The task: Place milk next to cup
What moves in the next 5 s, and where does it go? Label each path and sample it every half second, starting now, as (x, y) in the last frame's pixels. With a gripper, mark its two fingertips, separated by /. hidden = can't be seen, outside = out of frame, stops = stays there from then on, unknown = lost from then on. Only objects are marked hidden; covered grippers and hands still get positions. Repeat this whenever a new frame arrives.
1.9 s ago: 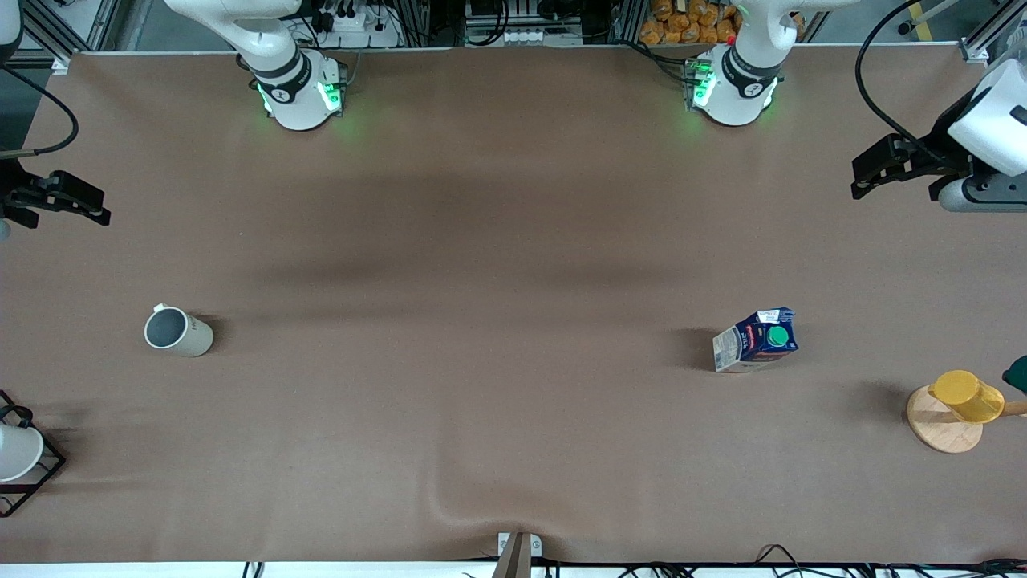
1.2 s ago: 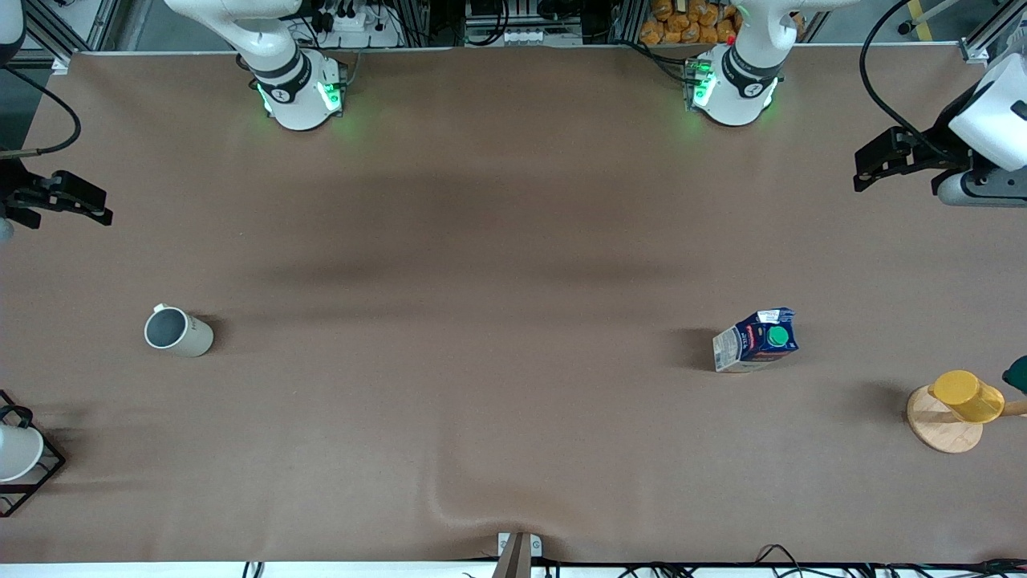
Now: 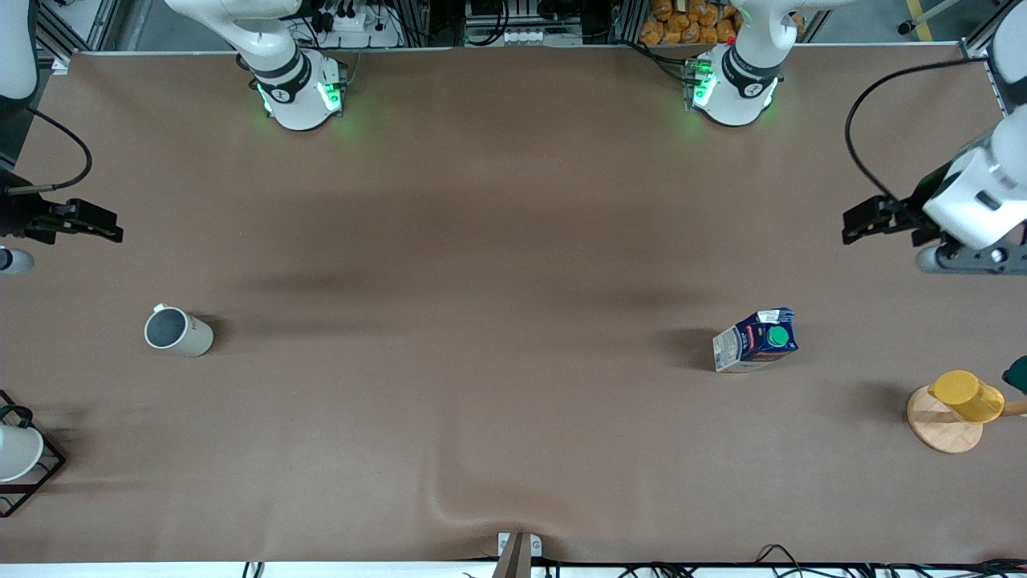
grey mug: (178, 331) (178, 331) (178, 330) (180, 328) (182, 325) (212, 329) (259, 338) (375, 337) (460, 317) (475, 305) (476, 308)
blue milk carton with green cap: (754, 340) (754, 340) (754, 340) (754, 340) (754, 340) (756, 340) (758, 340) (773, 329) (795, 306) (804, 295) (794, 291)
robot's left gripper: (847, 238)/(910, 240) (812, 281)/(868, 283) (784, 313)/(836, 314) (761, 333)/(810, 330) (739, 332)/(783, 330) (744, 333)/(777, 331) (747, 334)/(774, 332) (775, 323)/(797, 321) (810, 294)/(834, 291) (807, 288)/(831, 285) (798, 283)/(822, 280)
robot's right gripper: (56, 238)/(118, 236) (93, 306)/(149, 300) (120, 348)/(168, 335) (129, 343)/(172, 328) (144, 333)/(178, 319) (171, 318)/(175, 316) (204, 342)/(207, 340) (362, 357)/(364, 354) (470, 335)/(471, 332) (456, 313)/(459, 310) (457, 317)/(464, 311)

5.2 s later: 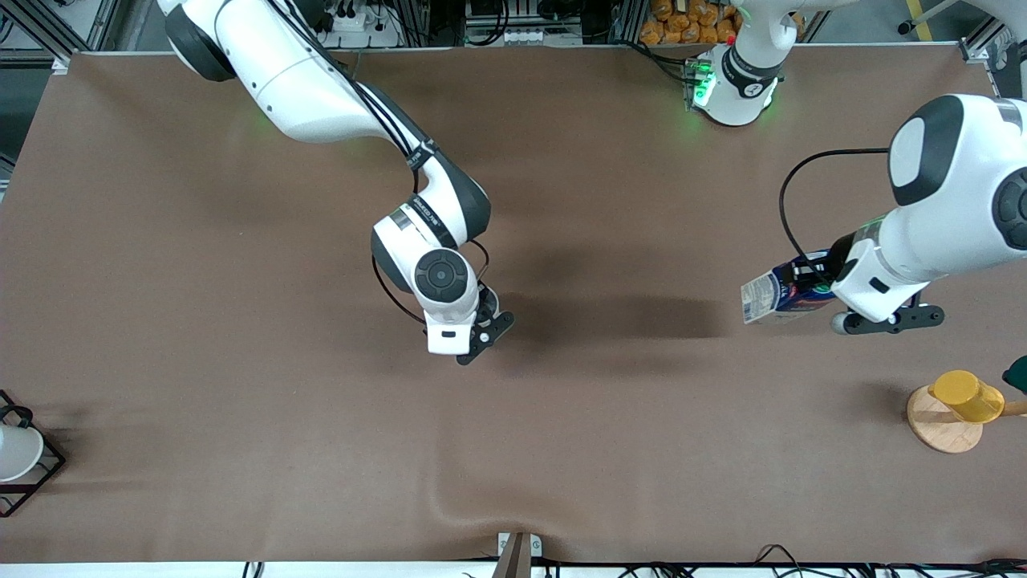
blue milk carton with green cap: (786, 289) (682, 270) (600, 257) (546, 250) (492, 243) (484, 254) stops
robot's left gripper: (788, 281)/(812, 278) (702, 265)/(726, 260) (555, 221)/(578, 217) (500, 215)/(521, 213) (472, 222)/(492, 221) (468, 244)/(489, 243) (465, 247)/(492, 245) (452, 251)/(500, 248) (559, 255)/(616, 244) (732, 291)/(793, 284) (824, 248)/(892, 254)
robot's right gripper: (451, 327)/(469, 310) (367, 326)/(413, 296) (178, 327)/(237, 312) (81, 228)/(148, 223) (47, 208)/(113, 205) (29, 197)/(98, 191) (24, 195)/(93, 189) (16, 206)/(87, 200) (15, 218)/(86, 213) (12, 217)/(84, 213) (19, 205)/(88, 205)

